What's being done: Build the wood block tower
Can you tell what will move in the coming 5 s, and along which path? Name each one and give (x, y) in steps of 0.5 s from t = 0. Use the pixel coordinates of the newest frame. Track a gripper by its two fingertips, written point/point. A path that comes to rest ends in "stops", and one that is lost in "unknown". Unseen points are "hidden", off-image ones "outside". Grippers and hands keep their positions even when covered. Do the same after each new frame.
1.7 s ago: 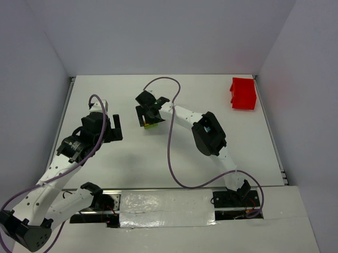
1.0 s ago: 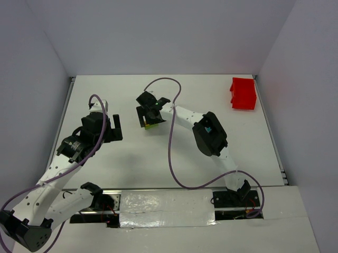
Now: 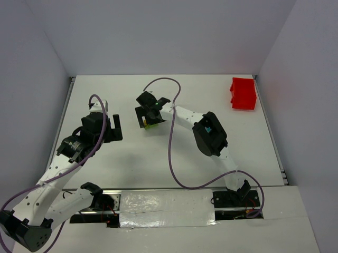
robot's right gripper: (144, 126)/(160, 122) (144, 125)/(159, 121) (147, 124)/(162, 119) (140, 129)/(154, 120) (139, 124)/(152, 113) (140, 125)/(152, 114) (141, 125)/(152, 114) (141, 125)/(153, 113) (142, 124)/(153, 113) stops

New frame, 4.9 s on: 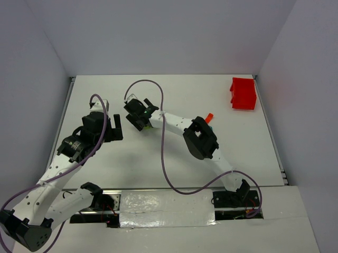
robot's right gripper: (143, 124)/(155, 113) (144, 123)/(155, 113) (140, 122)/(152, 112) (141, 123)/(154, 113) (144, 126)/(155, 115) (144, 125)/(155, 113) (142, 126)/(153, 114) (139, 114)/(154, 106) (144, 113)/(159, 109) (145, 120)/(160, 115) (145, 120)/(160, 116)

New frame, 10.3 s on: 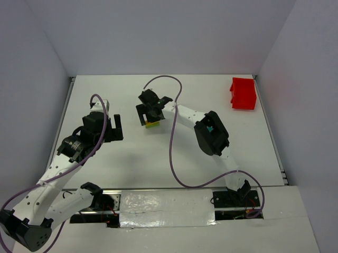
robot's left gripper: (100, 131)/(120, 130) (100, 131)/(120, 130) (100, 131)/(120, 130) (100, 131)/(120, 130) (100, 131)/(120, 130) (100, 131)/(120, 130) (100, 131)/(120, 130) (146, 121)/(163, 124) (193, 115)/(204, 120) (202, 118)/(211, 123) (201, 119)/(205, 121)
robot's right gripper: (144, 123)/(159, 119) (145, 122)/(159, 119) (145, 123)/(158, 119) (144, 123)/(159, 119) (145, 122)/(159, 119) (143, 121)/(159, 117) (187, 97)/(203, 101) (215, 113)/(230, 123) (239, 111)/(255, 122) (227, 115)/(243, 124) (223, 117)/(239, 124)

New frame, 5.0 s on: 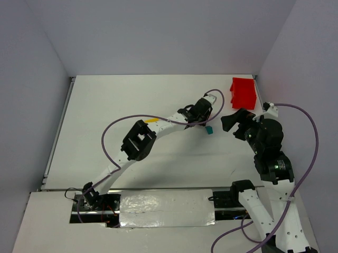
red-orange arch block: hidden (191, 98) (168, 119) (152, 134) (152, 133) (153, 132) (153, 130) (153, 128) (152, 126) stops
robot's left gripper: (201, 119)/(205, 121) (184, 101)/(190, 102) (155, 138)/(157, 135) (150, 140)/(152, 137) (150, 139)/(152, 136) (151, 136)/(153, 133) (151, 134)/(153, 130) stops
robot's right gripper: (222, 117)/(238, 124) (200, 118)/(211, 116) (153, 134)/(164, 116) (150, 134)/(160, 115) (151, 137)/(161, 118) (152, 140)/(161, 122) (149, 138)/(159, 121) (148, 135)/(158, 119) (147, 134)/(158, 116) (147, 134)/(155, 117) (147, 134)/(156, 117)

